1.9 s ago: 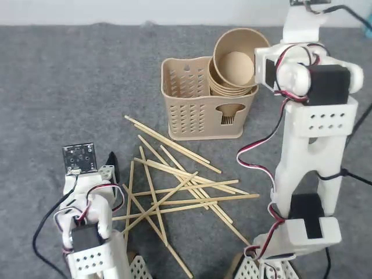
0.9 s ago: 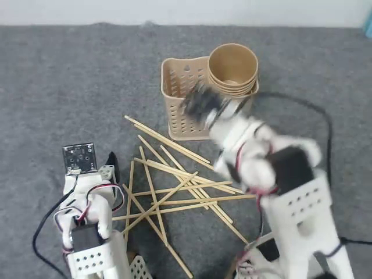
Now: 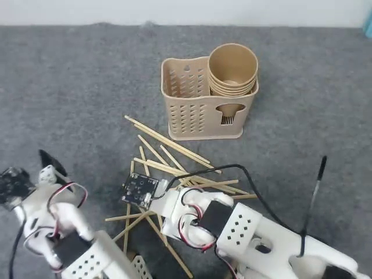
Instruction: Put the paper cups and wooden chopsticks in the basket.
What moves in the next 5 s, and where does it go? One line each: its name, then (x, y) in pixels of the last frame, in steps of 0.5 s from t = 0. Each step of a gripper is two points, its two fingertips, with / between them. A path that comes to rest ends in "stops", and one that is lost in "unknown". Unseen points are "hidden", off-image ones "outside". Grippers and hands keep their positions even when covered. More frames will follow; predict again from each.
wooden chopstick: (161, 211) (161, 211) (161, 211) (161, 211) (161, 211) (161, 211) (161, 211) (160, 211) (160, 211) (160, 177) (161, 144)
wooden chopstick: (153, 208) (153, 208) (153, 208) (153, 208) (153, 208) (153, 208) (153, 208) (154, 210) (155, 212) (161, 178) (166, 144)
wooden chopstick: (153, 196) (153, 196) (153, 196) (153, 196) (153, 196) (153, 196) (153, 196) (153, 196) (153, 196) (146, 184) (139, 172)
wooden chopstick: (205, 199) (205, 199) (205, 199) (205, 199) (205, 199) (205, 199) (205, 199) (205, 199) (205, 199) (206, 203) (206, 207)
right gripper: (170, 227)/(176, 211) (165, 225)/(173, 211) (160, 224)/(170, 210) (171, 206)/(183, 196) (178, 197)/(190, 188) (177, 202)/(187, 190) (176, 213)/(180, 198) (169, 214)/(171, 203) (161, 216)/(161, 208) (165, 184)/(167, 177) (170, 152)/(173, 146)

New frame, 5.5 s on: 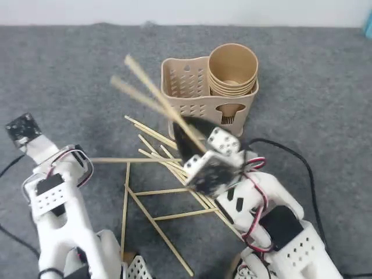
wooden chopstick: (162, 110) (191, 51) (189, 54) (178, 71) (178, 84) stops
wooden chopstick: (171, 110) (218, 142) (243, 169) (262, 194) (266, 199) (266, 199) (266, 199) (266, 199) (265, 204) (264, 210) hidden
wooden chopstick: (132, 160) (133, 172) (136, 178) (138, 182) stops
wooden chopstick: (186, 189) (186, 189) (186, 193) (186, 197) (186, 198) stops
right gripper: (174, 120)/(179, 116) (191, 53)/(197, 51) (192, 36)/(204, 32) (190, 32)/(208, 26) (223, 113)/(243, 103) (228, 201)/(241, 187) (238, 199)/(248, 186) (237, 202)/(244, 188) (237, 204)/(241, 193) (242, 195)/(244, 190) (248, 138)/(252, 135)

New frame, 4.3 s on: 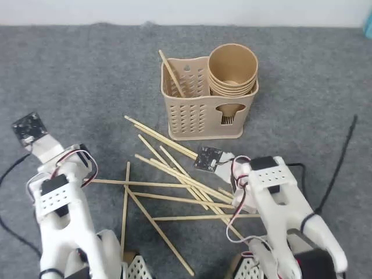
wooden chopstick: (264, 210) hidden (245, 89) (202, 40) (188, 63) (199, 79) (202, 81) stops
wooden chopstick: (138, 183) (138, 183) (138, 183) (138, 183) (138, 183) (138, 183) (138, 183) (138, 183) (130, 199) (106, 192) (76, 113)
wooden chopstick: (185, 201) (185, 201) (185, 201) (185, 201) (185, 201) (185, 201) (185, 201) (185, 201) (184, 212) (181, 228) (181, 228)
wooden chopstick: (208, 217) (208, 217) (208, 217) (208, 217) (208, 217) (208, 217) (208, 217) (208, 217) (207, 225) (205, 238) (205, 238)
wooden chopstick: (159, 230) (159, 230) (159, 230) (159, 230) (159, 230) (159, 230) (159, 230) (159, 230) (155, 234) (149, 239) (149, 238)
left gripper: (67, 166)/(83, 153) (67, 166)/(83, 153) (67, 166)/(83, 153) (67, 166)/(83, 153) (67, 165)/(83, 151) (67, 165)/(83, 151) (72, 176)/(88, 163) (79, 186)/(93, 174) (88, 184)/(98, 175) (81, 147)/(85, 145) (38, 73)/(43, 72)
right gripper: (238, 202)/(240, 197) (246, 185)/(249, 180) (250, 68)/(256, 67) (213, 10)/(219, 11) (192, 8)/(204, 7) (201, 33)/(220, 31) (228, 122)/(246, 119) (246, 189)/(262, 185) (245, 196)/(260, 191) stops

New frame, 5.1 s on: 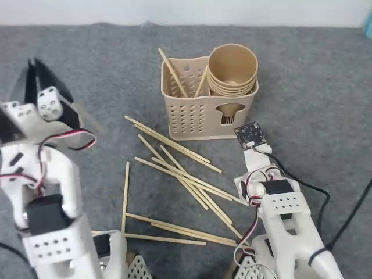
wooden chopstick: (70, 98) (122, 31) (159, 59) (176, 91) (190, 101) (198, 104) stops
wooden chopstick: (167, 139) (167, 139) (167, 139) (167, 139) (167, 139) (167, 139) (167, 139) (158, 147) (140, 134) (122, 80) (134, 53)
wooden chopstick: (178, 148) (178, 148) (178, 148) (178, 148) (178, 148) (178, 148) (178, 148) (167, 163) (162, 170) stops
left gripper: (30, 59)/(35, 57) (78, 10)/(84, 9) (131, 21)/(137, 21) (107, 23)/(137, 16) (98, 81)/(123, 69) (106, 127)/(122, 112) (118, 129)/(132, 115) (121, 125)/(127, 118) (115, 96)/(119, 93) (91, 31)/(96, 30) (100, 0)/(106, 0)

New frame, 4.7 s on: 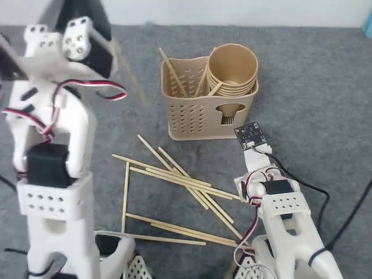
wooden chopstick: (116, 51) (145, 54) (168, 73) (171, 78) stops
wooden chopstick: (162, 170) (162, 170) (162, 170) (162, 170) (162, 170) (162, 170) (163, 170) (168, 170) (172, 169) (187, 160) (208, 146)
wooden chopstick: (181, 183) (181, 183) (181, 183) (181, 183) (181, 183) (181, 183) (181, 183) (182, 183) (184, 182) (188, 178) (194, 172)
wooden chopstick: (198, 185) (198, 185) (198, 185) (198, 185) (198, 185) (198, 185) (198, 185) (199, 186) (200, 186) (216, 177) (242, 161)
left gripper: (78, 0)/(84, 0) (115, 0)/(121, 0) (135, 0)/(155, 0) (74, 49)/(108, 38) (60, 158)/(83, 139) (65, 171)/(83, 154) (51, 175)/(67, 158) stops
right gripper: (246, 196)/(262, 191) (248, 195)/(263, 190) (249, 194)/(264, 189) (249, 194)/(264, 189) (245, 198)/(260, 192) (230, 194)/(245, 187) (198, 197)/(208, 185) (199, 195)/(207, 186) (200, 193)/(205, 187) (214, 181)/(218, 176) (237, 162)/(242, 158)

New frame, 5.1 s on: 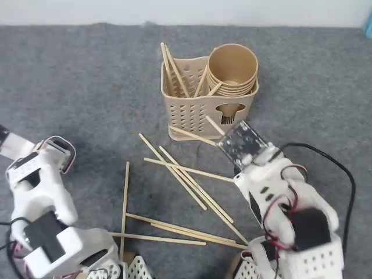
wooden chopstick: (212, 143) (230, 133) (249, 122) (226, 110) (203, 98) (199, 99) (200, 102) stops
wooden chopstick: (247, 158) (245, 128) (244, 99) (231, 131) (219, 162) (217, 169) stops
right gripper: (242, 158)/(247, 155) (245, 133)/(251, 130) (249, 108)/(256, 106) (234, 96)/(241, 93) (220, 84)/(227, 80) (217, 70)/(231, 67) (217, 56)/(241, 53) (218, 63)/(246, 60) (219, 143)/(233, 136) (208, 173)/(226, 163) (209, 180)/(225, 169)

